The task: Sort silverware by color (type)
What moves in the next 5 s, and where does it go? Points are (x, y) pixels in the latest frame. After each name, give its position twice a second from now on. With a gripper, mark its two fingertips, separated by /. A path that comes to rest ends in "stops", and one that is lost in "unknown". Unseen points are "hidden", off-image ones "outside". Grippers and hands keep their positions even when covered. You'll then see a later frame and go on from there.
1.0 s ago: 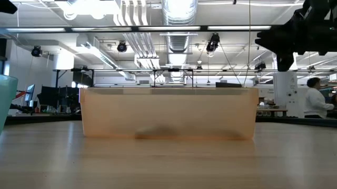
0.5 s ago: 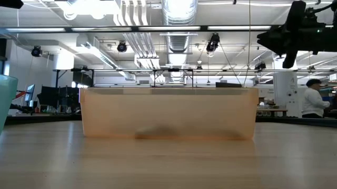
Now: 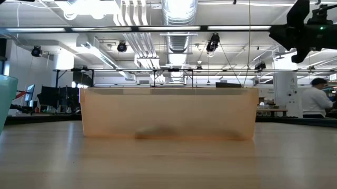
robot's left gripper: outside (53, 1)/outside (110, 54)/(113, 54) (132, 55)/(135, 54) (101, 73)/(104, 71) (97, 71)/(98, 68) (92, 70)/(93, 67) (92, 69)/(93, 66) (92, 69)/(93, 66) (92, 71)/(93, 69) (93, 67)/(94, 65)
robot's right gripper: (266, 35)/(267, 38) (265, 38)/(266, 41) (263, 41)/(264, 44) stops

